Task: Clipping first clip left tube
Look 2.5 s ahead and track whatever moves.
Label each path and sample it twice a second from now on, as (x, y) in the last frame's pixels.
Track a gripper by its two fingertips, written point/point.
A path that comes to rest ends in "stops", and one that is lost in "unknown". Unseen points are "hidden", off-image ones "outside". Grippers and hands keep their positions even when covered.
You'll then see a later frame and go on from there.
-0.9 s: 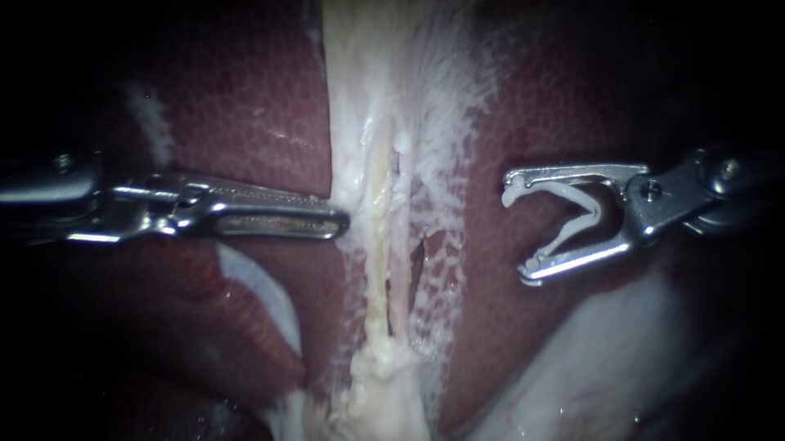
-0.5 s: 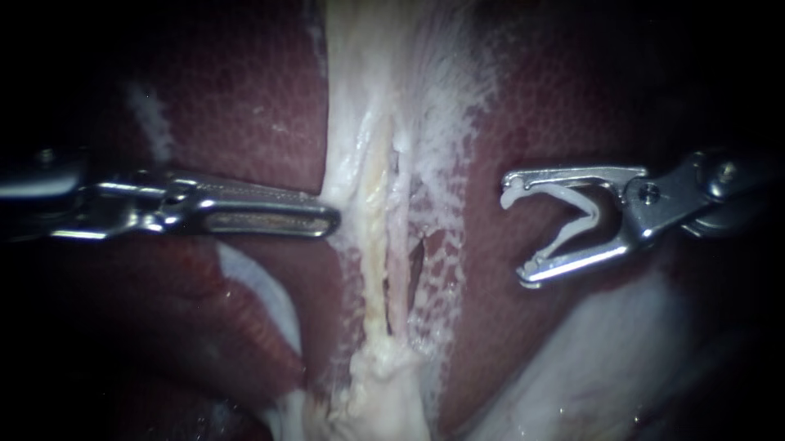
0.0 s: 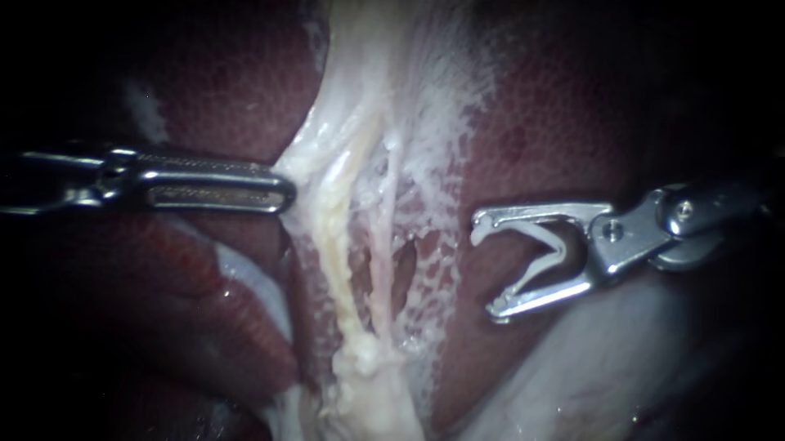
white surgical clip: (522, 261) (448, 311) (394, 336) (377, 337) (360, 338) (346, 339)
right gripper: (473, 218)/(492, 318) (402, 276)/(418, 366) (351, 305)/(367, 387) (335, 307)/(350, 388) (318, 309)/(333, 388) (305, 310)/(320, 388)

